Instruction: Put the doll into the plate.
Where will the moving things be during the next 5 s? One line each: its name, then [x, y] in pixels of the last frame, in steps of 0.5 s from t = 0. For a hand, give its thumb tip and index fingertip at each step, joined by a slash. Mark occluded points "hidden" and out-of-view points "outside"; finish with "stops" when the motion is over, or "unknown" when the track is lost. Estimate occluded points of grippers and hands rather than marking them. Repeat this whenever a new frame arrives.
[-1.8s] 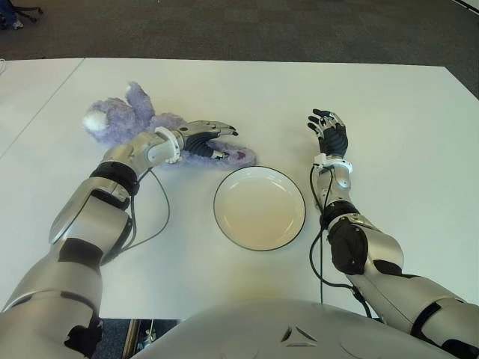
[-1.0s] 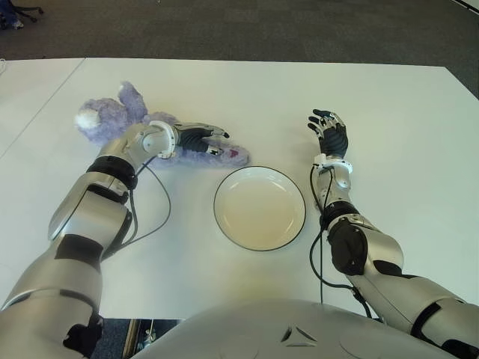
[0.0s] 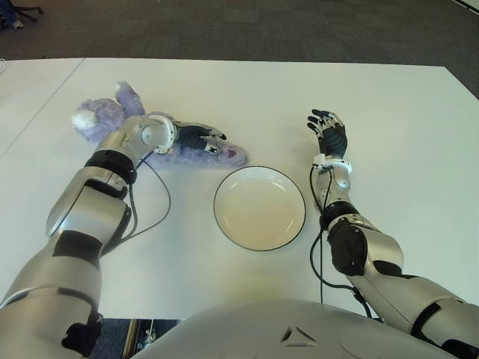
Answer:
purple plush rabbit doll: [150, 135] [150, 135] [150, 135] [150, 135] [150, 135] [150, 134] [147, 131] [142, 128] stops
left robot hand: [221, 150]/[225, 138] [213, 147]/[221, 137] [202, 143]/[213, 129] [203, 159]/[219, 138] [205, 164]/[219, 142] [206, 162]/[216, 143] [211, 156]/[213, 138] [216, 145]/[213, 129] [217, 143]/[213, 127] [216, 142]/[214, 127] [210, 137]/[212, 123]

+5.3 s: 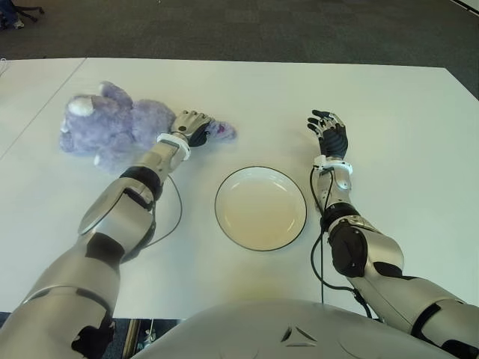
purple plush rabbit doll: [139, 129] [139, 131] [139, 131] [142, 126] [168, 101] [195, 85] [206, 79] [222, 71] [252, 86] [272, 119] [287, 150]
left robot hand: [209, 134]/[210, 122] [208, 135]/[211, 123] [208, 135]/[210, 123] [212, 125]/[216, 111] [234, 104]/[241, 86] [256, 94]/[268, 72] [268, 93]/[283, 70] [284, 90]/[304, 68] [310, 111]/[339, 88] [327, 147]/[356, 123] [339, 187]/[372, 162]

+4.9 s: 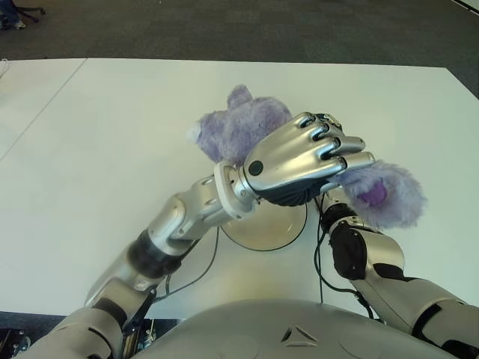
purple plush rabbit doll: [287, 148] [286, 158] [286, 167] [283, 171] [284, 175] [284, 179] [284, 183] [282, 190] [278, 206] [276, 211] [273, 211]
left robot hand: [341, 184]/[373, 159] [335, 197]/[368, 175] [337, 212]/[370, 193] [335, 215]/[364, 198] [333, 223]/[361, 205] [332, 230]/[358, 212] [328, 234]/[351, 213] [320, 244]/[340, 218] [308, 278]/[330, 237] [301, 292]/[332, 259] [294, 292]/[334, 268]

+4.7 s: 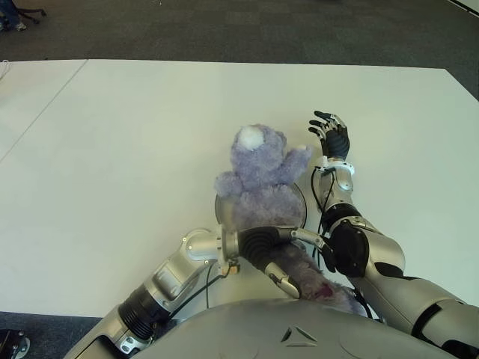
purple plush rabbit doll: [275, 212] [272, 210] [273, 205] [273, 199] [272, 191] [267, 191] stops
cream plate with dark rim: [260, 210] [260, 210] [263, 205] [263, 199] [262, 193] stops
left robot hand: [299, 295]/[334, 268] [292, 290]/[334, 268] [287, 287]/[339, 256] [275, 267]/[329, 235] [260, 242]/[314, 212] [251, 237]/[309, 203] [231, 230]/[291, 195] [183, 189]/[252, 161] [159, 117]/[197, 99] [125, 81]/[153, 37] [179, 103]/[179, 73]

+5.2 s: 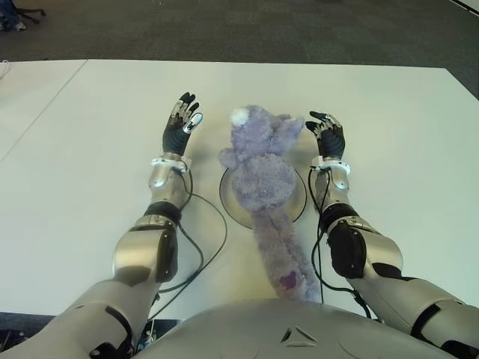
left robot hand: [201, 116]/[188, 93] [215, 121]/[201, 104] [218, 123]/[203, 105] [217, 122]/[201, 105] [215, 120]/[195, 104] [204, 115]/[186, 105] [199, 113]/[181, 105] stops
right robot hand: [317, 124]/[311, 113] [317, 125]/[310, 113] [316, 125]/[309, 114] [316, 125]/[309, 114] [316, 125]/[309, 114] [316, 125]/[309, 114] [316, 125]/[309, 114] [315, 123]/[314, 111] [314, 121]/[318, 108] [313, 119]/[327, 105] [313, 119]/[329, 105]

